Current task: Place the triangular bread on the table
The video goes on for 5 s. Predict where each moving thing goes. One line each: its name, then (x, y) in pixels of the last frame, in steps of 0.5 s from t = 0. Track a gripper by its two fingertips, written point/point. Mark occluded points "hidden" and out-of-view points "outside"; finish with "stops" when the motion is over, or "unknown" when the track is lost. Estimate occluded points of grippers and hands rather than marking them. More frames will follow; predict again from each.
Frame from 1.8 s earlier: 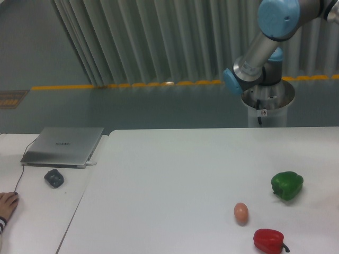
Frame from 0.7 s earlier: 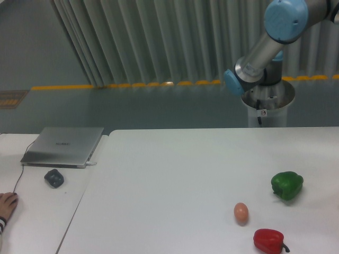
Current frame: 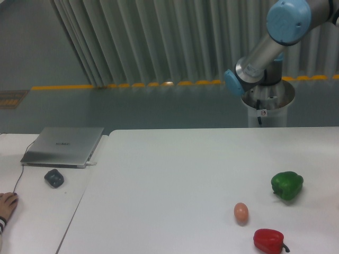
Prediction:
triangular bread: hidden hidden hidden hidden hidden hidden (333, 194) (315, 203) (306, 215) (311, 223) (317, 223)
gripper: outside outside outside outside outside outside outside/(338, 185) (326, 198)/(318, 193) (325, 207)/(310, 197) (335, 210)/(305, 191) (338, 211)/(308, 193)

